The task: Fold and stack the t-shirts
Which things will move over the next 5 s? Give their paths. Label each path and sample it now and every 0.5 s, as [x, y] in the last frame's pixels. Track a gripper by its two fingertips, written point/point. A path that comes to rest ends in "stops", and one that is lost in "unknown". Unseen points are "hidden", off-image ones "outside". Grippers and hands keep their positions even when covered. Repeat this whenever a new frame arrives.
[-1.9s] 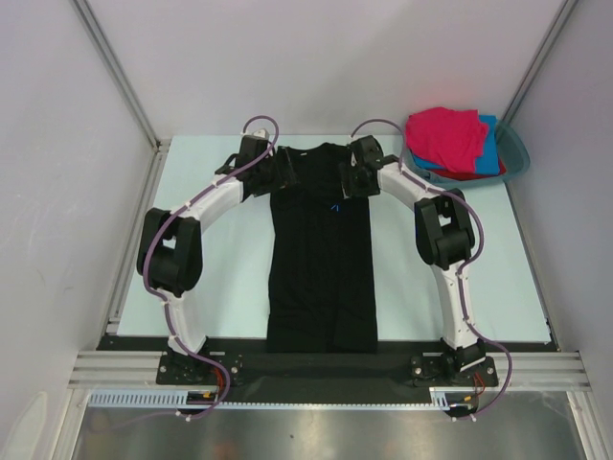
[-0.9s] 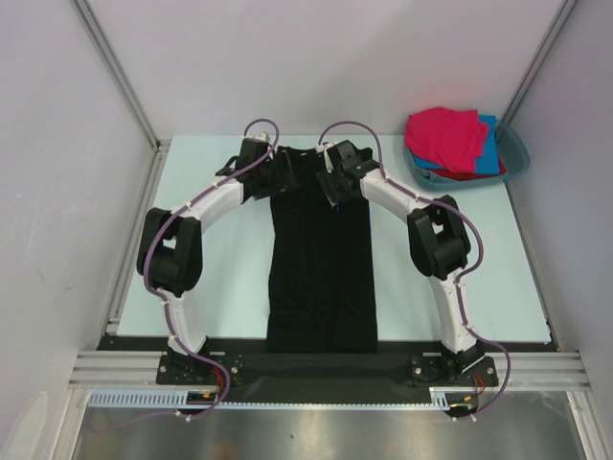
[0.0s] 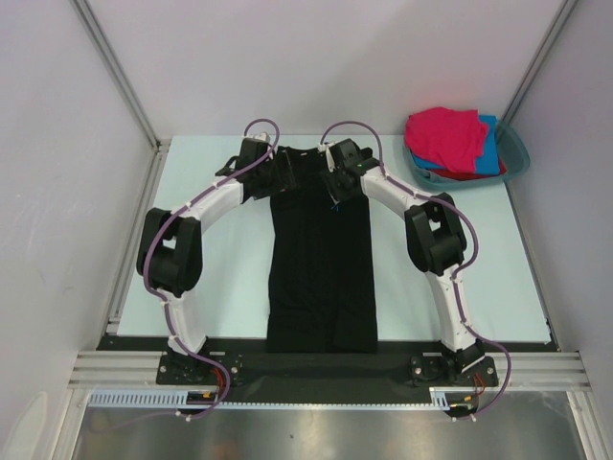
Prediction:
robot's left gripper: [274, 192]/[298, 184] [274, 193]/[298, 185] [274, 193]/[298, 185] [273, 195]/[297, 188] [272, 197]/[297, 190] [271, 198]/[296, 191] [267, 196]/[292, 189] [266, 197]/[291, 189] stops
robot's right gripper: [336, 199]/[348, 193] [340, 199]/[345, 197] [344, 194]/[344, 194] [343, 208]/[343, 208] [341, 215]/[353, 209] [316, 228]/[322, 225] [324, 221]/[328, 219] [330, 198]/[334, 196] [320, 214]/[325, 212] [326, 222]/[330, 220] [338, 204]/[341, 202]

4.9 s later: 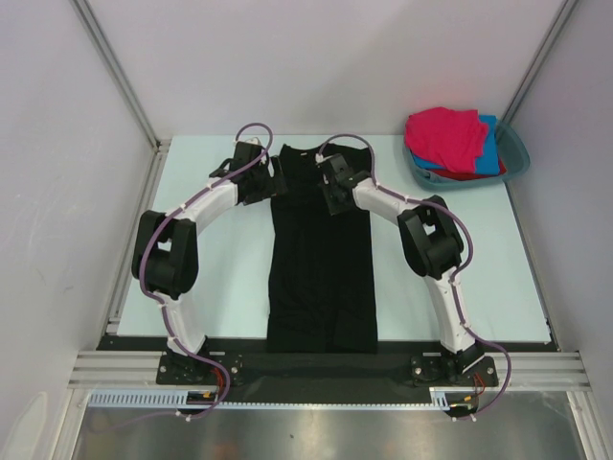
robot's right gripper: [335, 210]/[338, 209] [340, 188]/[344, 187] [334, 189]/[339, 187] [332, 190]/[341, 187] [331, 189]/[341, 186] [331, 198]/[340, 195] [335, 197]/[335, 197] [333, 205]/[333, 205] [337, 225]/[343, 223] [338, 202]/[351, 199] [335, 207]/[347, 204]

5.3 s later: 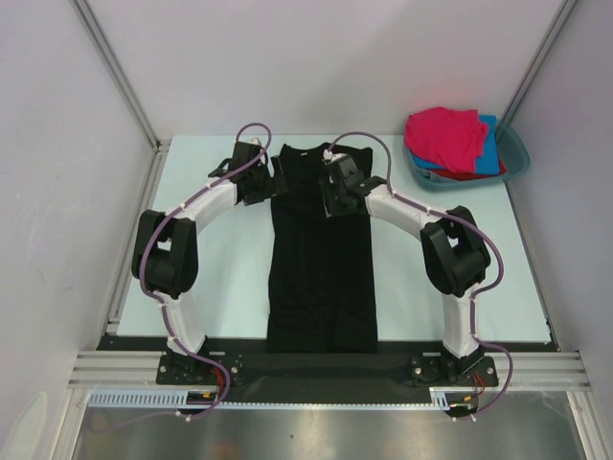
robot's left gripper: [263, 199]/[288, 191] [264, 199]/[288, 191] [264, 200]/[289, 192] [265, 200]/[289, 192] [265, 200]/[289, 192] [265, 200]/[289, 192] [265, 201]/[289, 192] [265, 201]/[289, 192] [266, 202]/[290, 193] [271, 193]/[295, 185] [287, 156]/[303, 143]
robot's right gripper: [328, 212]/[339, 210] [325, 221]/[336, 218] [332, 225]/[332, 225] [328, 229]/[328, 229] [325, 245]/[339, 240] [322, 226]/[338, 219] [335, 227]/[337, 226] [330, 230]/[330, 230] [325, 245]/[337, 240] [344, 197]/[371, 193] [353, 182]/[377, 182]

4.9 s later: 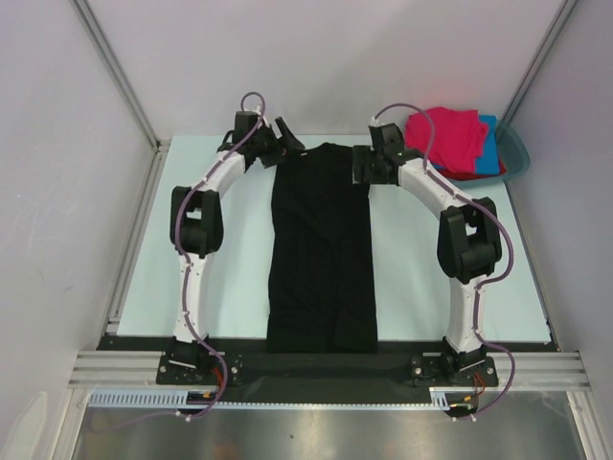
black t-shirt: [322, 250] [322, 250] [322, 250] [322, 250] [322, 250] [322, 250] [321, 249] [319, 245] [315, 241] [311, 236] [309, 235]
robot's left gripper: [285, 159]/[303, 147] [287, 162]/[301, 148] [276, 149]/[297, 142] [274, 145]/[297, 141] [265, 157]/[288, 152] [272, 163]/[291, 157] [289, 161]/[292, 160] [272, 145]/[273, 144] [256, 159]/[269, 142] [269, 212]/[293, 201] [255, 283]/[278, 272]
robot's right gripper: [355, 180]/[380, 180] [346, 186]/[369, 186] [341, 190]/[364, 190] [343, 190]/[365, 191] [346, 191]/[368, 192] [348, 193]/[370, 195] [350, 194]/[372, 196] [351, 198]/[373, 200] [355, 208]/[378, 210] [365, 241]/[387, 244] [367, 272]/[387, 277]

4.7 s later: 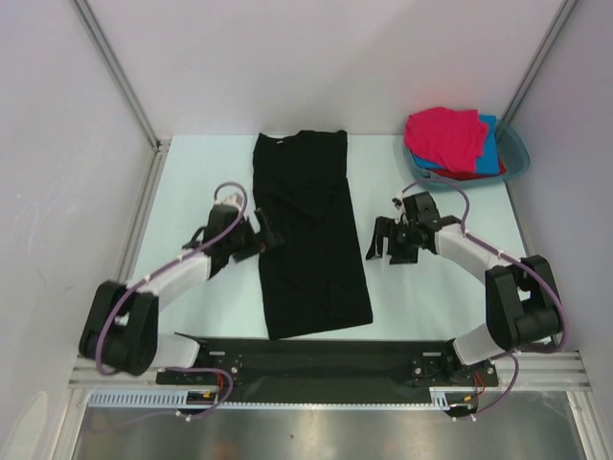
black t-shirt: [309, 235] [309, 235] [309, 235] [309, 235] [311, 240] [314, 243] [315, 237] [314, 221] [314, 214] stops
robot's left gripper: [258, 249]/[282, 238] [255, 297]/[276, 285] [268, 309]/[288, 298] [284, 316]/[294, 311] [276, 328]/[276, 328] [277, 335]/[277, 335] [281, 303]/[281, 302] [279, 255]/[279, 255] [281, 230]/[282, 230] [268, 217]/[285, 208] [258, 191]/[276, 180]
robot's right gripper: [367, 257]/[389, 261] [367, 281]/[387, 287] [353, 307]/[372, 312] [356, 311]/[361, 312] [363, 320]/[363, 320] [373, 339]/[373, 339] [368, 307]/[368, 307] [361, 246]/[361, 246] [355, 223]/[355, 223] [352, 204]/[360, 205] [352, 186]/[368, 188]

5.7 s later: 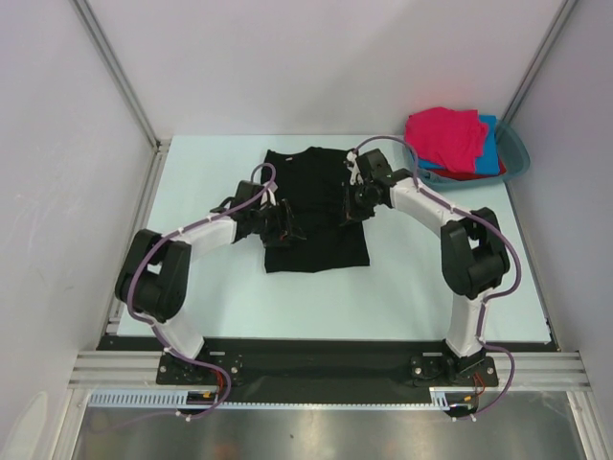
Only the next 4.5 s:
robot's left gripper: [290, 243]/[305, 237] [293, 238]/[309, 232] [290, 215]/[307, 210] [270, 186]/[289, 181] [264, 185]/[283, 180] [292, 203]/[307, 198] [281, 196]/[297, 190] [265, 195]/[282, 189] [260, 180]/[278, 175] [258, 198]/[276, 191]
robot's right gripper: [342, 222]/[342, 222] [345, 232]/[345, 232] [345, 211]/[345, 211] [349, 192]/[349, 192] [358, 190]/[360, 190] [351, 209]/[353, 209] [348, 223]/[350, 223] [359, 234]/[361, 234] [359, 220]/[365, 220] [359, 221]/[366, 221]

